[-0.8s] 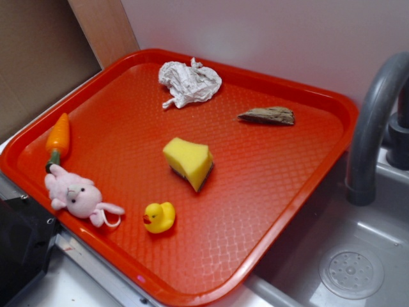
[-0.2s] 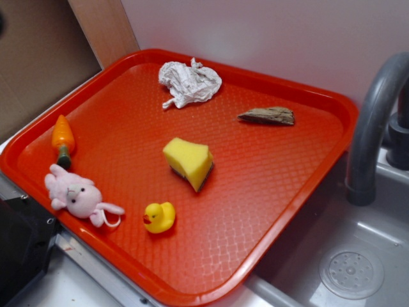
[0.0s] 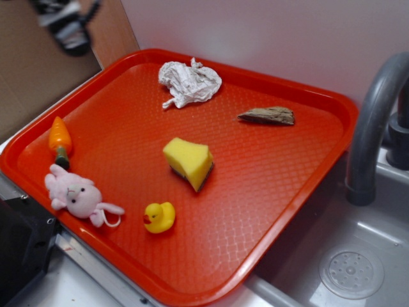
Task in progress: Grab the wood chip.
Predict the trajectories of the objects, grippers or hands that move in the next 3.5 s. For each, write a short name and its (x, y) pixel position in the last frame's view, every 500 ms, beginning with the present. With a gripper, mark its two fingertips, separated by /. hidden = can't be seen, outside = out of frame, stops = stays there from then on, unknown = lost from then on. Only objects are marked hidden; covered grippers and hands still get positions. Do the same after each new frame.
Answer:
brown wood chip: (268, 116) (268, 116) (268, 116) (268, 116) (268, 117) (264, 115) (202, 91) (132, 32)
black robot gripper: (79, 53)/(74, 28) (171, 87)/(167, 57) (234, 116)/(231, 82) (254, 139)/(253, 103) (263, 141)/(260, 115) (260, 137)/(257, 115) (204, 112)/(198, 91) (146, 52)/(133, 34)

